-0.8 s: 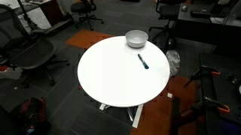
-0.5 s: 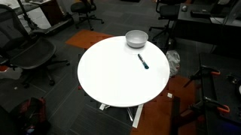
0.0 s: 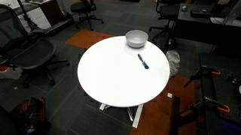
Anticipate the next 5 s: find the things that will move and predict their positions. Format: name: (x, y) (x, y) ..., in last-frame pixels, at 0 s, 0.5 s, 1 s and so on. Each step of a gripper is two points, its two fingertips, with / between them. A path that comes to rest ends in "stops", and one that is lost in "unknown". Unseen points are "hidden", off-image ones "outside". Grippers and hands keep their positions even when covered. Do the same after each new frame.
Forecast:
gripper: (210, 2)/(214, 12) (205, 4)/(208, 14) (187, 14)/(180, 21) (179, 30)/(169, 36) (167, 42)/(157, 47) (156, 46)/(145, 50) (152, 51)/(140, 54) (151, 53)/(139, 56) (150, 54)/(139, 58) (147, 57)/(141, 60) (144, 59)/(142, 60)

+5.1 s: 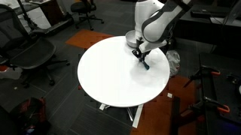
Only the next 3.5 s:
teal-capped marker: (143, 62) (138, 53) (135, 30) (134, 21) (136, 25) (136, 30) (136, 35) (135, 39)
gripper: (143, 59)/(141, 60) (137, 50)/(134, 51) (134, 25)/(131, 26) (134, 17)/(131, 18) (137, 22)/(134, 23) (137, 25)/(133, 26) (139, 24)/(128, 26) (139, 24)/(127, 26)

